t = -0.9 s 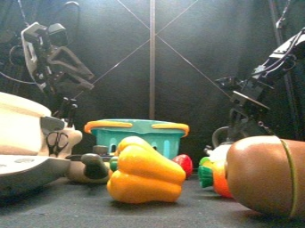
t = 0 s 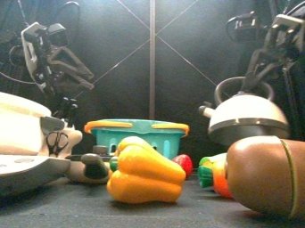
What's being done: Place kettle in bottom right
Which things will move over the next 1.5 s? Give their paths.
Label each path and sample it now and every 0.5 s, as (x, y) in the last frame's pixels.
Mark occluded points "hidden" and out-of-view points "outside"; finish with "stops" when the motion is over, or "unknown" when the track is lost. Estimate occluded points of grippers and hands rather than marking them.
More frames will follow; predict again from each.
white toy kettle with gray handle: (248, 117) (294, 132) (302, 139) (302, 144)

